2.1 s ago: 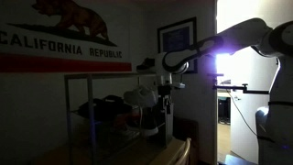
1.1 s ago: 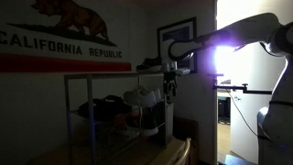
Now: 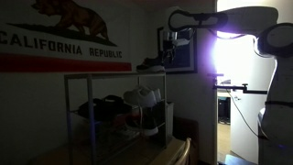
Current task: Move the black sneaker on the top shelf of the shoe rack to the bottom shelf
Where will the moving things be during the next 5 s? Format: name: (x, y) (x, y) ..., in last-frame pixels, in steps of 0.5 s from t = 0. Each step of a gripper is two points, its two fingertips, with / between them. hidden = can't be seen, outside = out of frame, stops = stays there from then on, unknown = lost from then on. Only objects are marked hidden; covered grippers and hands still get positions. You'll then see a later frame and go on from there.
black sneaker with white sole: (151, 66) (149, 65) (150, 66) (150, 66) (150, 66) (150, 66) (150, 66) (150, 66) (152, 63) (161, 56) (175, 53)
gripper: (170, 64)/(163, 66) (165, 60)/(157, 62) (162, 57)/(154, 58) (161, 56)/(152, 57) (159, 59)/(150, 61) (159, 62)/(150, 63) (157, 65)/(153, 66) (155, 66)/(154, 66) (157, 61)/(156, 61) (165, 54)/(164, 54) (179, 50)/(178, 50)

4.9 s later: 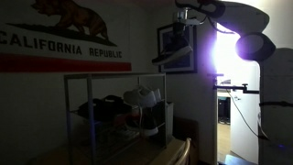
black sneaker with white sole: (174, 53) (185, 53) (188, 67) (186, 88) (184, 106) (180, 113) (174, 117) (169, 118) (164, 117) (160, 117) (155, 118)
gripper: (177, 51)/(176, 51) (191, 49)/(191, 49) (198, 61)/(198, 61) (188, 85)/(188, 85) (187, 101)/(186, 102) (184, 110)/(183, 110) (176, 113)/(176, 113) (173, 112)/(173, 112) (170, 112)/(169, 112) (163, 113)/(162, 113) (158, 114)/(157, 114)

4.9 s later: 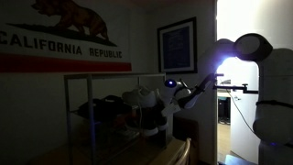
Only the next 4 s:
gripper: (159, 114)/(158, 114) (158, 114)/(154, 115) (161, 113)/(151, 116) (162, 109)/(152, 113) (165, 110)/(156, 114) (169, 102)/(159, 106) (173, 99)/(165, 103) (175, 87)/(168, 91) (172, 82)/(167, 84)

